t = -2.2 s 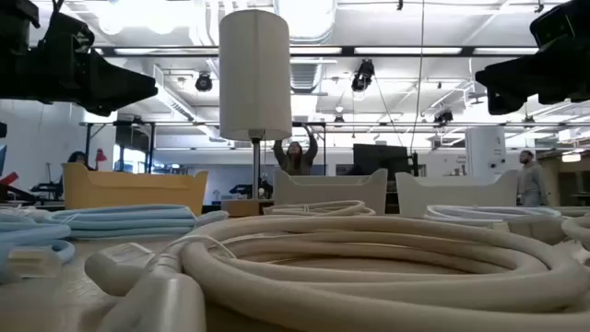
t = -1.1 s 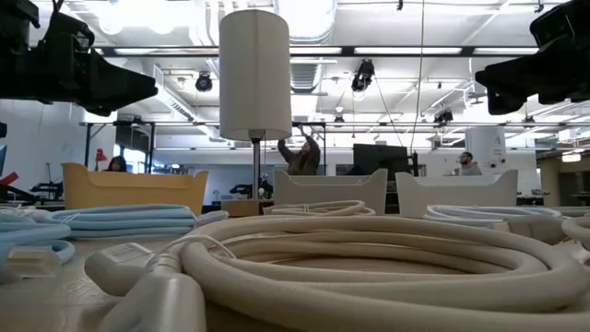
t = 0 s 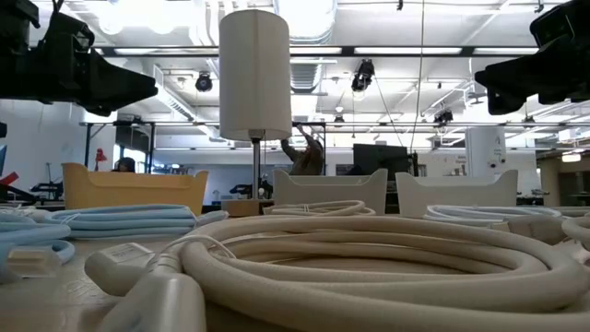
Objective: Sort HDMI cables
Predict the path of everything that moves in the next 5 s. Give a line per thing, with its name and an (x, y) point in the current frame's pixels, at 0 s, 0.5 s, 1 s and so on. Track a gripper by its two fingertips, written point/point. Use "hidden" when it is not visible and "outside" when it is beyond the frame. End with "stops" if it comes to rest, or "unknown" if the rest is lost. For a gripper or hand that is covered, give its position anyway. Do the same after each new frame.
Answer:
robot's left gripper: (156, 102)/(154, 97) (156, 102)/(154, 97) (156, 102)/(154, 97) (156, 102)/(154, 97) (156, 102)/(154, 97) (156, 102)/(154, 97) (157, 102)/(154, 97) (156, 103)/(154, 93) (157, 86)/(151, 74) (150, 70)/(144, 57) (59, 128)/(43, 109)
robot's right gripper: (485, 74)/(477, 79) (484, 75)/(477, 79) (485, 74)/(477, 79) (484, 75)/(477, 79) (485, 74)/(477, 79) (484, 75)/(477, 79) (485, 74)/(477, 79) (484, 68)/(477, 74) (476, 20)/(468, 29) outside (403, 42)/(395, 53)

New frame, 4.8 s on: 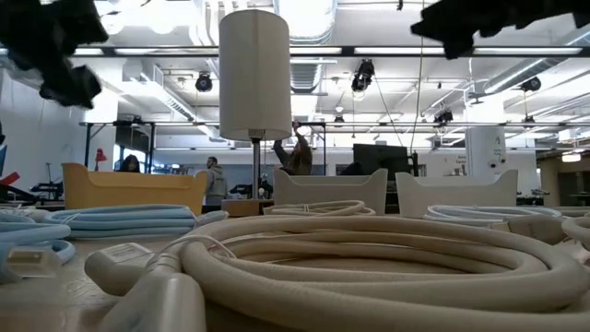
white coiled HDMI cable: (13, 217) (13, 217) (13, 217) (13, 217) (15, 213) (26, 191) (37, 170) (78, 141) (127, 110) (132, 132) (133, 169)
blue coiled HDMI cable: (129, 222) (129, 222) (129, 222) (129, 222) (131, 222) (141, 223) (150, 223) stops
robot's left gripper: (83, 120)/(67, 103) (22, 128)/(3, 105) (6, 163)/outside outside outside outside outside (92, 88)/(91, 88) (151, 96)/(151, 96) (159, 135)/(160, 135) (161, 167)/(165, 168)
robot's right gripper: (418, 21)/(409, 34) (376, 55)/(373, 63) (363, 66)/(359, 72) (360, 71)/(357, 76) stops

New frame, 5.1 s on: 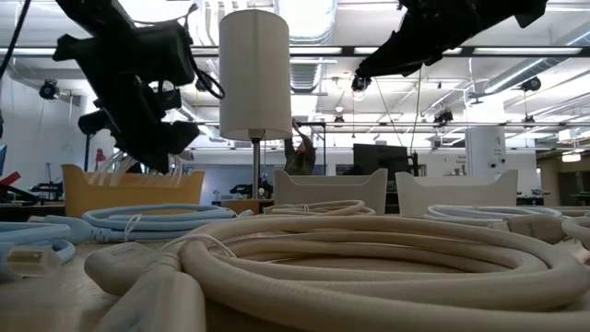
white coiled HDMI cable: (492, 216) (492, 216) (492, 216) (492, 216) (492, 216) (492, 216) (492, 215) (491, 214) (452, 210) (410, 195) (369, 177)
robot's left gripper: (160, 170)/(166, 172) (173, 157)/(183, 161) (205, 133)/(212, 134) (228, 146)/(232, 144) (230, 155)/(234, 152) (229, 157)/(233, 154) (229, 157)/(234, 153) (229, 157)/(234, 154) (229, 157)/(234, 154) (242, 142)/(244, 140) (259, 106)/(255, 105)
robot's right gripper: (360, 71)/(357, 76) (360, 71)/(357, 76) (362, 74)/(359, 80) (369, 89)/(370, 97) (371, 119)/(373, 127) (407, 169)/(417, 175) (433, 195)/(444, 198) (428, 226)/(441, 227) (420, 209)/(421, 209) (396, 133)/(397, 133) (354, 133)/(354, 133)

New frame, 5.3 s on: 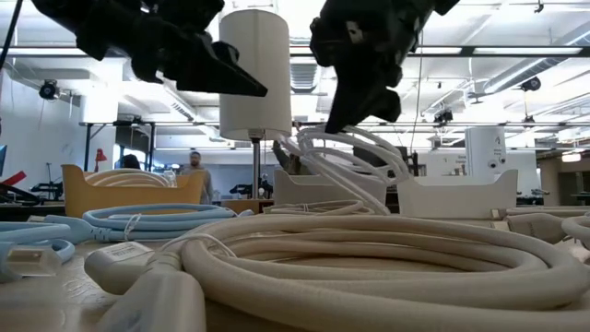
white coiled HDMI cable: (344, 166) (326, 160) (323, 157) (325, 153) (296, 127) (267, 100) (187, 95) (152, 121) (141, 137) (145, 139) (146, 143)
robot's left gripper: (267, 92)/(258, 92) (281, 105)/(268, 123) (290, 135)/(273, 160) (296, 123)/(289, 135) (284, 142)/(282, 145) (246, 109)/(246, 111) (170, 72)/(170, 72) (140, 94)/(140, 94) (136, 106)/(137, 106) (134, 119)/(135, 118) (145, 109)/(145, 108)
robot's right gripper: (331, 133)/(331, 133) (307, 112)/(308, 112) (306, 105)/(306, 106) (303, 105)/(304, 108) (302, 105)/(307, 116) (309, 74)/(313, 85) (313, 78)/(315, 87) (313, 79)/(314, 87) (313, 80)/(313, 87) (313, 79)/(313, 87) (315, 84)/(315, 90)

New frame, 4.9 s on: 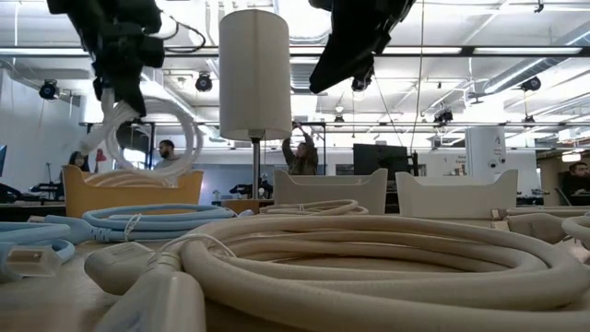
white coiled HDMI cable: (147, 140) (139, 156) (134, 170) (135, 179) stops
robot's left gripper: (142, 113)/(143, 112) (137, 129)/(137, 128) (130, 151)/(131, 151) (127, 142)/(128, 145) (144, 120)/(145, 112) (178, 113)/(175, 100) (189, 132)/(184, 123) (213, 137)/(209, 129) (221, 129)/(218, 121) stops
robot's right gripper: (315, 84)/(315, 90) (315, 84)/(315, 90) (315, 85)/(315, 90) (315, 85)/(315, 90) (309, 98)/(309, 103) (307, 100)/(307, 108) (307, 101)/(309, 111) (339, 169)/(349, 173) (343, 197)/(357, 200) (368, 219)/(382, 222) (378, 226)/(381, 226)

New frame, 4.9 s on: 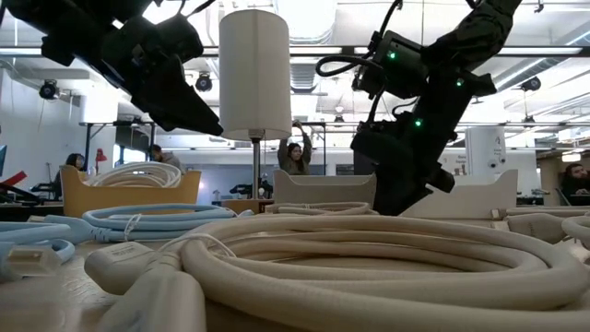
beige coiled HDMI cable: (321, 212) (321, 202) (329, 152) (335, 134) (336, 150) (336, 171) (335, 183) stops
blue coiled HDMI cable: (152, 223) (140, 224) stops
robot's left gripper: (220, 131)/(217, 122) (220, 132)/(216, 123) (220, 131)/(217, 123) (220, 131)/(216, 123) (220, 132)/(216, 123) (220, 131)/(216, 123) (220, 131)/(216, 123) (220, 132)/(216, 124) (192, 161)/(185, 156) (176, 202)/(168, 203) (166, 238)/(156, 243)
robot's right gripper: (377, 225)/(382, 226) (354, 199)/(354, 199) (350, 126)/(351, 126) (341, 97)/(342, 97) (345, 116)/(346, 116) (336, 144)/(336, 144) (332, 148)/(332, 145) (326, 140)/(328, 133) (314, 126)/(316, 122) stops

